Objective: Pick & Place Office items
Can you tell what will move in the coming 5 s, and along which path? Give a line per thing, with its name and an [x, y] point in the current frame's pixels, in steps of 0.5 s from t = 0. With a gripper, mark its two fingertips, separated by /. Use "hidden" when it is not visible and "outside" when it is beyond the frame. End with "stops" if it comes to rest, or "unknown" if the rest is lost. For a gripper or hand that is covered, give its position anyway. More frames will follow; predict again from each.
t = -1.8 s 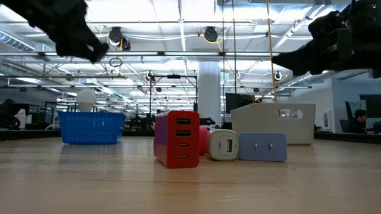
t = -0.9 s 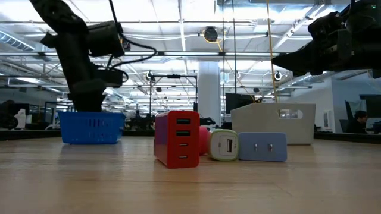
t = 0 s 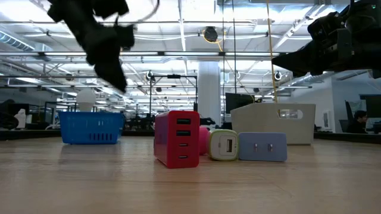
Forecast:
robot's left gripper: [124, 93]/[125, 88] [147, 38]/[146, 36] [149, 23]/[149, 23] [131, 49]/[131, 49] [121, 63]/[121, 63] [122, 58]/[122, 58] [125, 58]/[125, 58] [126, 65]/[126, 64] [126, 63]/[126, 62] [126, 66]/[126, 65] [128, 60]/[128, 59]
robot's right gripper: [268, 64]/[268, 64] [268, 65]/[268, 65] [268, 67]/[268, 67] [266, 70]/[266, 70] [265, 77]/[265, 77] [261, 87]/[261, 87] [256, 74]/[256, 74] [250, 54]/[248, 56] [268, 58]/[262, 65] [264, 56]/[258, 65] [234, 57]/[235, 70]

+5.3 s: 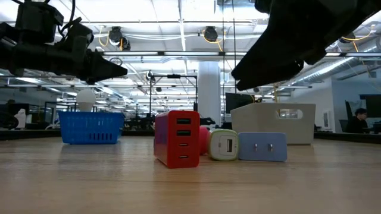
gray-blue wall charger: [263, 146] [263, 146] [261, 146] [260, 146] [257, 146] [251, 129] [240, 25] [270, 17] [292, 29] [287, 37] [274, 49]
robot's right gripper: [226, 78]/[232, 89] [251, 118]/[248, 121] [251, 126]/[247, 124] [252, 141]/[249, 135] [253, 151]/[252, 146] [249, 143]/[247, 142] [241, 17]/[233, 35] outside/[271, 21] [296, 35]/[288, 48] [291, 55]/[285, 63] [271, 64]/[272, 69]

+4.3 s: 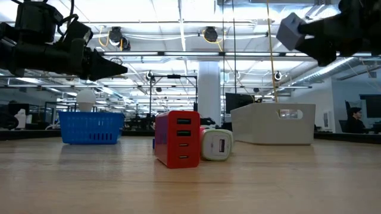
gray-blue wall charger: [292, 32] [279, 44] [266, 57] [260, 76] [274, 113] hidden hidden hidden hidden hidden hidden
robot's left gripper: [127, 69]/[127, 68] [126, 76]/[126, 76] [127, 72]/[127, 71] [127, 68]/[127, 68] [127, 67]/[127, 67] [127, 67]/[127, 67] [127, 67]/[127, 67] [127, 69]/[127, 68] [127, 68]/[127, 68] [127, 68]/[127, 67] [126, 76]/[126, 76]
robot's right gripper: [295, 50]/[287, 60] [283, 72]/[281, 79] [257, 48]/[261, 52] [257, 81]/[263, 82] [263, 113]/[271, 112] [265, 123]/[272, 120] [254, 110]/[263, 109] [238, 24]/[239, 32] [263, 43]/[263, 43] [276, 59]/[276, 60] [276, 62]/[276, 62]

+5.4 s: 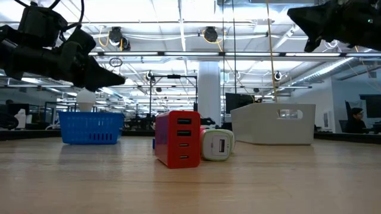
flat blue item: [171, 144] [171, 144] [171, 144] [171, 144] [171, 144] [171, 144] [171, 144] hidden [158, 144] [136, 144] [136, 144]
robot's left gripper: [125, 79]/[125, 79] [118, 94]/[118, 94] [124, 73]/[124, 72] [138, 38]/[138, 37] [152, 56]/[151, 54] [169, 99]/[167, 99] [178, 124]/[164, 125] [175, 139]/[160, 140] [148, 144]/[131, 147] [145, 117]/[127, 118] [153, 121]/[131, 121]
robot's right gripper: [284, 30]/[284, 30] [281, 55]/[281, 55] [282, 54]/[281, 54] [281, 55]/[281, 55] [281, 56]/[281, 56] [280, 59]/[280, 60] [279, 66]/[279, 66] [277, 72]/[277, 72] stops

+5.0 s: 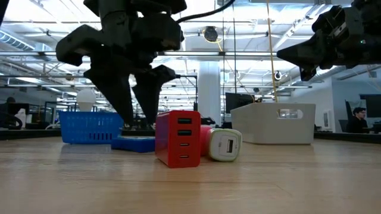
flat blue item: [136, 144] [136, 139] [136, 133] [118, 95] [101, 56] [92, 57] [100, 56] [104, 78] [107, 114] hidden hidden
robot's left gripper: [153, 121]/[131, 121] [151, 150]/[129, 155] [145, 138]/[131, 140] [142, 32]/[129, 26] [114, 31]/[107, 23] [100, 54]/[93, 48] [105, 60]/[101, 54] [113, 69]/[114, 64] [111, 114]/[112, 112] [106, 129]/[107, 128] [109, 125]/[112, 121]
robot's right gripper: [276, 71]/[276, 71] [276, 72]/[276, 72] [276, 73]/[276, 74] [276, 74]/[276, 75] [275, 76]/[275, 76] [274, 79]/[274, 79] [273, 78]/[273, 78] stops

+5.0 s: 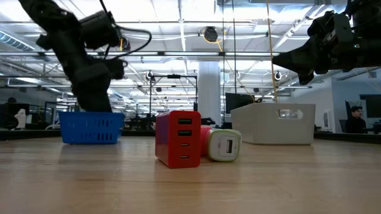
robot's left gripper: [109, 125]/[112, 121] [137, 45]/[136, 35] [137, 39]/[136, 38] [112, 58]/[112, 58] [107, 72]/[107, 72] [108, 71]/[108, 70] [112, 64]/[112, 64] [111, 66]/[111, 65] [113, 57]/[112, 57] stops
robot's right gripper: [272, 76]/[272, 77] [272, 76]/[272, 76] [272, 76]/[272, 77] [271, 77]/[271, 78] [270, 84]/[270, 84] [268, 87]/[268, 87] [261, 89]/[261, 90] [251, 82]/[251, 82] [231, 58]/[231, 60] [235, 40]/[232, 51] [225, 61]/[220, 71]

